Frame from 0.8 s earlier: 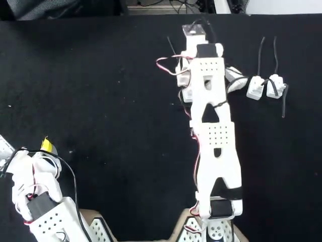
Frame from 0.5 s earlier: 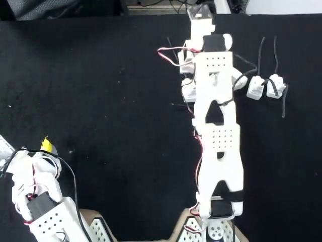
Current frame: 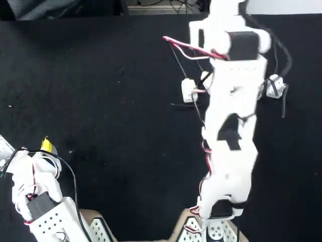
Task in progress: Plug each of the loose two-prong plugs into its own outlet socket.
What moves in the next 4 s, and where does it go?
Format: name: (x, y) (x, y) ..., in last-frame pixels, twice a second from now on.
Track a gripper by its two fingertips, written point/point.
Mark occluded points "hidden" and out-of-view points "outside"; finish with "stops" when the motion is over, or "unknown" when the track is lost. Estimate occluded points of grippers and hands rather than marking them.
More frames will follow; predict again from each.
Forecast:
left gripper: (46, 138)/(50, 143) (40, 146)/(45, 150) (56, 150)/(61, 153) (73, 154)/(77, 156) (89, 157)/(94, 159) (78, 160)/(84, 160) stops
right gripper: (204, 33)/(223, 33) (214, 40)/(234, 40) (209, 77)/(227, 78) (204, 114)/(221, 115) (200, 151)/(214, 153) (197, 160)/(211, 160) (197, 164)/(210, 164) stops

